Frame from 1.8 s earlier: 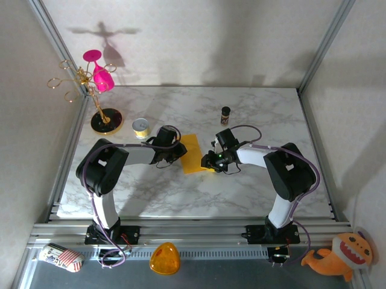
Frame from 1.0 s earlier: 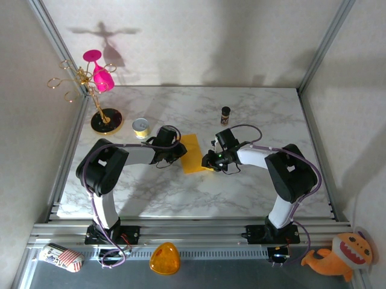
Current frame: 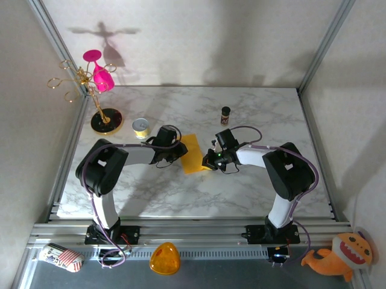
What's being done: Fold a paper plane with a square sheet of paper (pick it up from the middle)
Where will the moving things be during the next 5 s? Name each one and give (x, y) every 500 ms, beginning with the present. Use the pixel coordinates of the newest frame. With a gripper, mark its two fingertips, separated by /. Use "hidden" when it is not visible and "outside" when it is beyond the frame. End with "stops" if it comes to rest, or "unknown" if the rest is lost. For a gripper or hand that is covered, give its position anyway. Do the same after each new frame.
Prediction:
orange folded paper: (191, 154) (197, 157) (195, 161) (194, 164) (194, 164) (198, 162) (200, 159) stops
robot's left gripper: (183, 153)/(186, 151) (193, 153)/(196, 151) (192, 159)/(195, 157) (189, 162)/(191, 161) (189, 162)/(191, 161) (194, 154)/(197, 152) (196, 154)/(199, 153) (194, 158)/(196, 157) (194, 157)/(197, 156) (192, 156)/(194, 154) (192, 156)/(194, 155)
robot's right gripper: (203, 166)/(203, 166) (209, 170)/(209, 170) (206, 172)/(207, 172) (202, 176)/(203, 178) (202, 177)/(202, 177) (207, 175)/(208, 175) (208, 172)/(209, 173) (208, 172)/(209, 173) (209, 173)/(209, 173) (210, 175)/(210, 175) (201, 166)/(201, 166)

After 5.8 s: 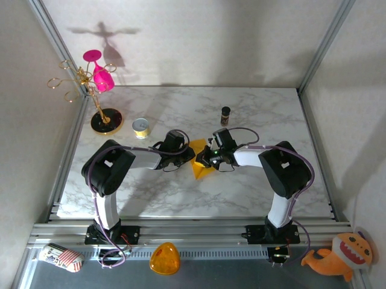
robot's left gripper: (192, 156)/(194, 155) (192, 156)/(194, 155) (192, 156)/(194, 155) (192, 156)/(194, 155) (192, 156)/(194, 155) (192, 156)/(193, 155) (182, 144)/(185, 142) (186, 148)/(188, 147) (193, 159)/(193, 159) (192, 161)/(192, 161) (191, 162)/(191, 162)

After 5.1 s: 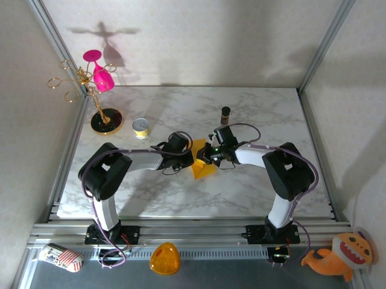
robot's left gripper: (191, 162)/(191, 162) (192, 161)/(192, 161) (193, 160)/(193, 160) (195, 158)/(196, 158) (198, 171)/(198, 171) (197, 173)/(197, 173) (196, 174)/(196, 174) (194, 176)/(194, 176) (188, 175)/(188, 175) (193, 172)/(193, 172) (193, 172)/(193, 172)

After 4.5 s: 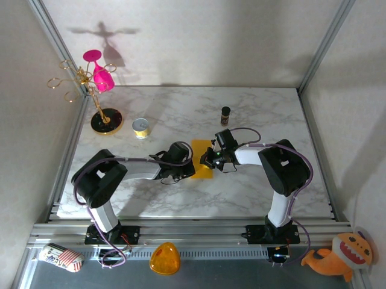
robot's left gripper: (193, 172)/(193, 172) (193, 172)/(193, 172) (191, 172)/(191, 172) (192, 172)/(192, 171) (191, 173)/(191, 173) (191, 173)/(191, 173) (190, 174)/(190, 174) (190, 174)/(190, 174) (190, 173)/(190, 173) (199, 168)/(200, 167) (197, 170)/(197, 170)
robot's right gripper: (201, 164)/(201, 164) (199, 163)/(200, 163) (196, 168)/(196, 168) (195, 168)/(195, 168) (195, 166)/(195, 166) (196, 168)/(196, 168) (206, 160)/(207, 160) (206, 154)/(207, 154) (205, 164)/(205, 164) stops

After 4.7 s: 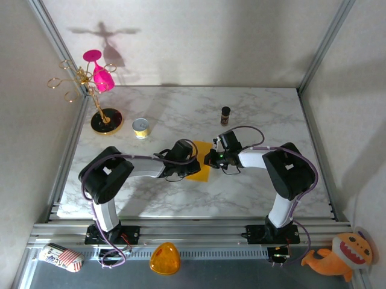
robot's left gripper: (198, 169)/(199, 169) (195, 173)/(195, 173) (184, 181)/(184, 181) (193, 167)/(193, 167) (192, 169)/(192, 169) (192, 169)/(192, 169) (193, 161)/(196, 160) (191, 161)/(191, 161) stops
robot's right gripper: (204, 163)/(205, 164) (204, 163)/(205, 163) (204, 163)/(204, 163) (202, 157)/(202, 157) (200, 164)/(200, 164) (208, 160)/(209, 160) (210, 156)/(216, 160) (206, 160)/(212, 165) (204, 162)/(208, 166) stops

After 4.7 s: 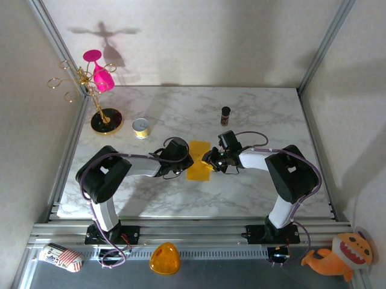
orange folded paper: (199, 161) (199, 161) (199, 161) (197, 158) (195, 154) (192, 143) (191, 138) (192, 137) (181, 133) (172, 143) (175, 153)
robot's left gripper: (190, 162)/(191, 162) (190, 162)/(191, 162) (190, 162)/(191, 162) (189, 163)/(190, 163) (176, 151)/(183, 144) (178, 150)/(185, 139) (186, 145)/(189, 139) (186, 142)/(187, 141) (180, 135)/(180, 135) (171, 147)/(171, 147) (184, 159)/(190, 160)
robot's right gripper: (203, 162)/(207, 165) (201, 160)/(204, 163) (200, 162)/(203, 165) (199, 161)/(201, 162) (198, 155)/(199, 155) (196, 137)/(196, 137) (196, 136)/(196, 136) (198, 134)/(199, 137) (213, 125)/(222, 131) (226, 122)/(241, 129) (239, 119)/(253, 127)

